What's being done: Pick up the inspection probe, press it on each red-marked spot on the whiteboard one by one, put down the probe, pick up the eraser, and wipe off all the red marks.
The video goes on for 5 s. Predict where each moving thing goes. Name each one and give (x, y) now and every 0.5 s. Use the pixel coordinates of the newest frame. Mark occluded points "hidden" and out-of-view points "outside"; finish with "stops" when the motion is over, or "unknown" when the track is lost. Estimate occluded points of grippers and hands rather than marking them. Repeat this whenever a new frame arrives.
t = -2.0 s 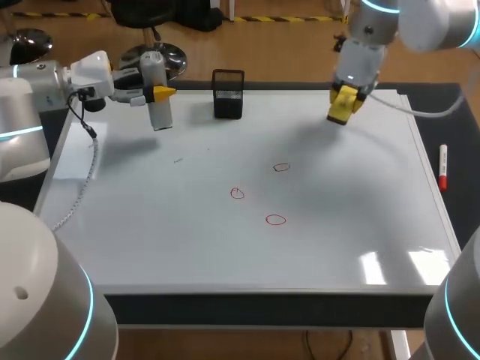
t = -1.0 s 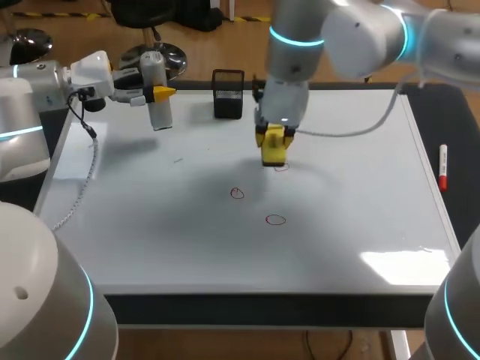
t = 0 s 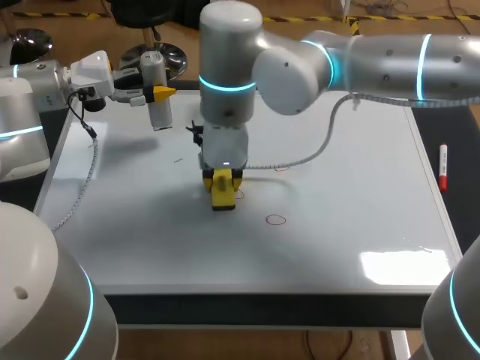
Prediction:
yellow whiteboard eraser: (223, 187) (224, 193) (225, 196) (233, 197) (244, 199) (245, 195) (247, 184) (251, 169) (244, 181) (237, 193) (234, 203)
robot's right gripper: (223, 187) (224, 193) (227, 196) (235, 197) (246, 199) (246, 197) (249, 179) (252, 168) (239, 182) (231, 200) (234, 202)

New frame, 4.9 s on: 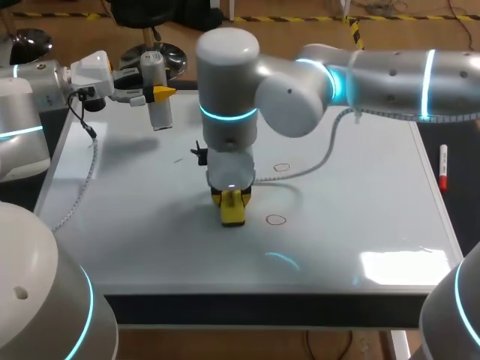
yellow whiteboard eraser: (232, 203) (242, 204) (252, 192) (261, 161) (287, 129) (320, 109) (348, 97) (364, 93) (369, 94) stops
grey inspection probe: (157, 91) (157, 91) (157, 91) (157, 91) (157, 91) (157, 91) (157, 91) (157, 91) (157, 91) (159, 90) (181, 93)
robot's left gripper: (166, 79) (166, 79) (166, 79) (166, 79) (166, 79) (166, 79) (166, 79) (166, 79) (166, 79) (166, 79) (189, 82)
robot's right gripper: (233, 202) (245, 204) (250, 200) (259, 160) (288, 125) (326, 104) (355, 95) (369, 94) stops

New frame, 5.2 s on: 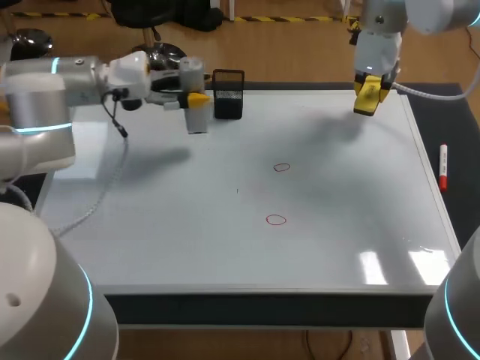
grey inspection probe: (194, 95) (244, 103) (259, 115) (274, 127) (282, 132) (283, 134) (284, 135) (284, 135) (274, 118) (243, 99) (209, 96)
robot's left gripper: (203, 85) (255, 94) (290, 109) (292, 119) (295, 124) (296, 127) (297, 128) (297, 128) (294, 111) (253, 87) (221, 87)

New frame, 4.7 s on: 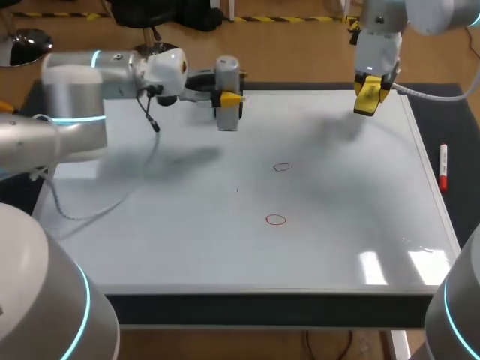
yellow whiteboard eraser: (369, 94) (369, 94) (369, 94) (369, 94) (366, 95) (337, 106) (304, 125) (284, 147) (272, 161) (270, 166) (277, 168)
grey inspection probe: (227, 94) (197, 97) (174, 100) stops
robot's left gripper: (239, 84) (208, 87) (185, 89) stops
robot's right gripper: (372, 95) (372, 95) (372, 95) (372, 95) (368, 96) (337, 106) (304, 124) (284, 151) (272, 162) (270, 168) (273, 169)

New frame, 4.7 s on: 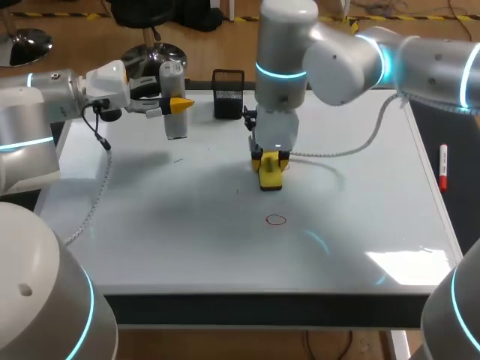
yellow whiteboard eraser: (270, 168) (282, 167) (293, 167) (299, 165) (305, 147) (319, 131) (332, 122) (346, 115) (359, 108) stops
robot's right gripper: (270, 168) (278, 168) (294, 168) (300, 167) (305, 145) (318, 130) (333, 116) (353, 110) (360, 109) stops

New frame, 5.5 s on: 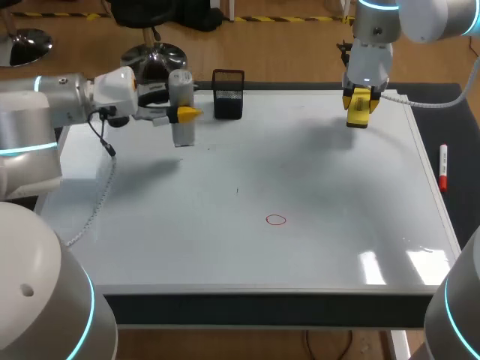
grey inspection probe: (182, 108) (221, 130) (260, 156) (273, 178) (276, 187) (279, 188) (279, 188) (280, 186) (267, 167) (245, 142) (221, 125)
robot's left gripper: (193, 98) (234, 120) (273, 147) (286, 169) (290, 178) (292, 180) (293, 181) (293, 179) (286, 162) (258, 133) (226, 111)

